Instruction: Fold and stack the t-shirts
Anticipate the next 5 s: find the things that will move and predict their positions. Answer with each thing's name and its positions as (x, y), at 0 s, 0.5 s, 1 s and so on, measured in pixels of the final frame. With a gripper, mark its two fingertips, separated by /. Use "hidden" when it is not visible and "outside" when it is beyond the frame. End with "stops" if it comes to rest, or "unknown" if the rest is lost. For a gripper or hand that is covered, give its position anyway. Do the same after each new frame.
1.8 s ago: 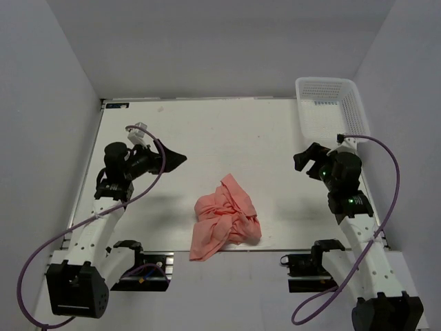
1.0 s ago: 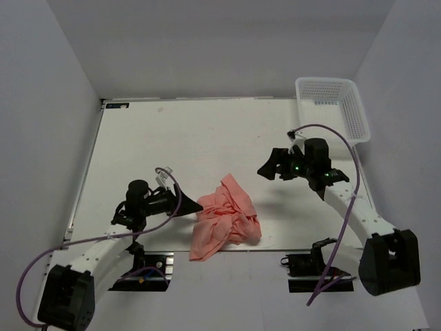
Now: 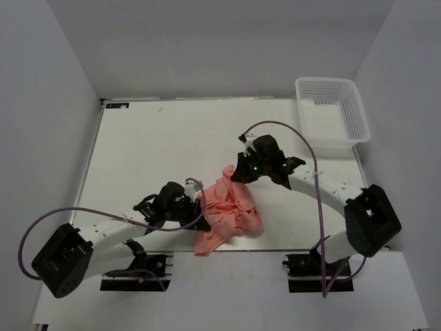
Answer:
salmon pink t-shirt: (229, 211) (242, 182) (254, 153) (270, 147) (271, 155) (257, 162) (245, 160) (238, 159) (235, 160) (229, 163) (227, 163)
robot's left gripper: (210, 228)/(210, 228) (192, 157)/(192, 157) (160, 141)/(160, 141) (137, 118)/(137, 118) (158, 140)/(158, 140) (178, 160)/(178, 160) (174, 152)/(174, 152) (158, 139)/(178, 134) (178, 150)/(196, 146) (167, 171)/(186, 165) (162, 165)/(181, 157)
robot's right gripper: (233, 177)/(233, 177) (283, 140)/(283, 140) (334, 128)/(334, 128) (377, 100)/(377, 100) (357, 106)/(357, 106) (299, 116)/(299, 116) (273, 95)/(273, 95) (253, 102)/(274, 100) (245, 150)/(265, 150) (242, 182)/(258, 184) (251, 188)/(269, 190)

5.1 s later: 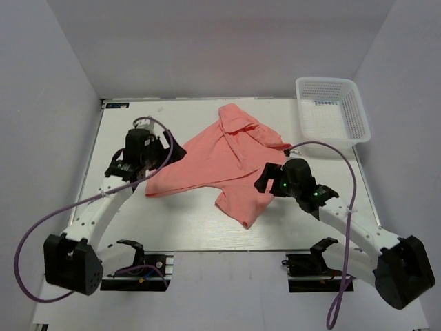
salmon pink t-shirt: (227, 163) (227, 163) (228, 163) (228, 163) (229, 162) (225, 161) (219, 159) (213, 158) stops
robot's left gripper: (167, 159)/(186, 152) (237, 149)/(257, 151) (233, 159)/(250, 161) (243, 162)/(243, 162) (239, 154)/(239, 154) (192, 138)/(192, 138) (158, 95)/(158, 95) (144, 85)/(162, 86) (131, 139)/(154, 129) (128, 195)/(146, 180) (129, 184)/(138, 176)
robot's right gripper: (255, 184)/(274, 187) (287, 183)/(307, 193) (288, 183)/(310, 192) (288, 183)/(309, 192) (272, 184)/(291, 190) (253, 181)/(268, 186) (254, 182)/(269, 186) (257, 183)/(274, 187) (261, 179)/(282, 182) (248, 207)/(268, 205) (249, 215)/(266, 215)

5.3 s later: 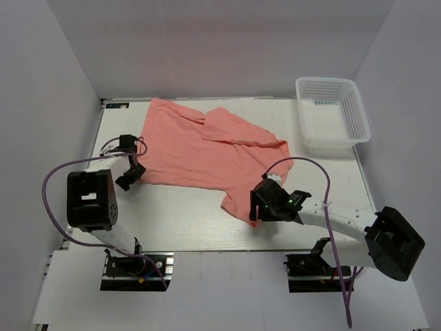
salmon pink t-shirt: (210, 156) (210, 156) (210, 156) (208, 155) (197, 142) (198, 137) (219, 160) (220, 185) (213, 183) (212, 166) (212, 156)
robot's left gripper: (127, 189)/(137, 178) (119, 185)/(132, 171) (129, 177)/(129, 177) (129, 181)/(129, 181) (117, 134)/(117, 134) (40, 50)/(40, 50) (17, 83)/(17, 83) (41, 99)/(41, 99) (124, 124)/(124, 124) (138, 113)/(138, 113) (145, 92)/(145, 92)
robot's right gripper: (250, 216)/(267, 216) (250, 217)/(267, 217) (247, 220)/(264, 219) (253, 220)/(255, 220) (260, 153)/(260, 153) (342, 70)/(342, 70) (433, 88)/(433, 88) (401, 78)/(401, 78) (273, 95)/(273, 95) (268, 84)/(268, 84) (275, 85)/(275, 85)

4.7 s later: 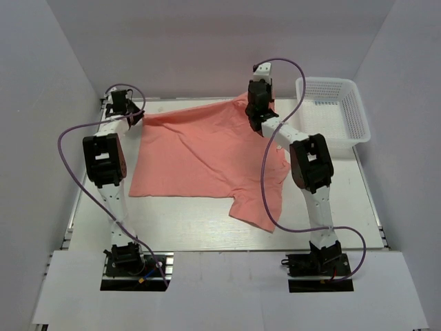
salmon pink t-shirt: (213, 158) (212, 155) (211, 153) (210, 156) (209, 157) (209, 157) (209, 171) (209, 178) stops
robot's left gripper: (141, 114)/(141, 114) (149, 102)/(149, 102) (148, 110)/(148, 110) (144, 116)/(144, 116) (128, 118)/(142, 106) (150, 121)/(164, 110) (145, 133)/(159, 121) (136, 137)/(152, 124) (127, 196)/(142, 179) (124, 212)/(133, 198) (129, 199)/(129, 198)
robot's right gripper: (271, 85)/(271, 85) (273, 90)/(273, 90) (272, 99)/(272, 99) (268, 137)/(269, 137) (258, 139)/(278, 139) (244, 144)/(262, 145) (243, 151)/(261, 151) (251, 150)/(270, 150) (261, 185)/(281, 186) (263, 203)/(283, 204) (258, 229)/(278, 229)

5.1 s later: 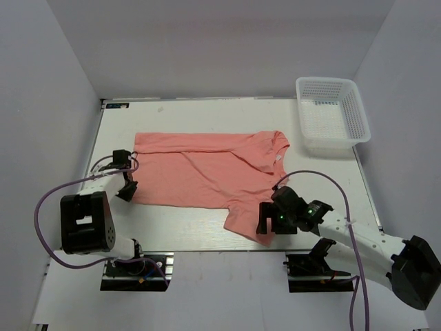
salmon pink t-shirt: (209, 179) (209, 179) (209, 177) (208, 167) (207, 158) stops
robot's left gripper: (129, 198)/(129, 198) (128, 199)/(128, 199) (128, 196)/(128, 196) (130, 179)/(130, 179) (130, 159)/(130, 159) (130, 148)/(132, 146) (123, 134)/(137, 120) (143, 149)/(159, 135) (143, 156)/(158, 143) (137, 158)/(153, 146) (136, 163)/(152, 151)
robot's right gripper: (257, 232)/(276, 232) (259, 238)/(260, 238) (261, 223)/(261, 223) (261, 179)/(261, 179) (269, 148)/(269, 148) (273, 142)/(273, 142) (256, 126)/(275, 129) (266, 170)/(280, 171) (268, 180)/(268, 180) (276, 177)/(276, 177) (269, 177)/(289, 177)

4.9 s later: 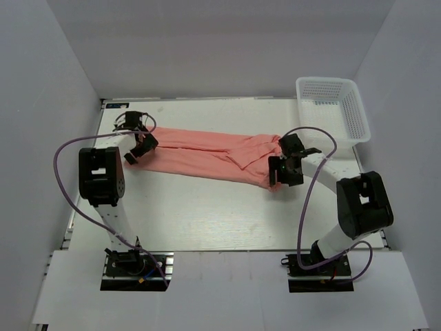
salmon pink t-shirt: (205, 156) (205, 158) (205, 162) (210, 175) (213, 185) (213, 185) (211, 184) (211, 184) (211, 184) (209, 174) (209, 176)
robot's left gripper: (136, 161)/(152, 149) (136, 165)/(152, 153) (136, 173)/(152, 160) (143, 191)/(159, 175) (141, 181)/(157, 165) (140, 182)/(156, 166) (140, 183)/(156, 168) (140, 184)/(156, 168) (150, 182)/(165, 167) (166, 188)/(181, 176) (206, 220)/(223, 212)
robot's right gripper: (271, 184)/(289, 184) (250, 165)/(268, 165) (252, 175)/(268, 178) (263, 190)/(280, 194) (252, 187)/(267, 191) (249, 186)/(264, 190) (240, 174)/(254, 178) (228, 147)/(243, 150) (253, 181)/(271, 182) (245, 171)/(263, 174) (213, 121)/(228, 122)

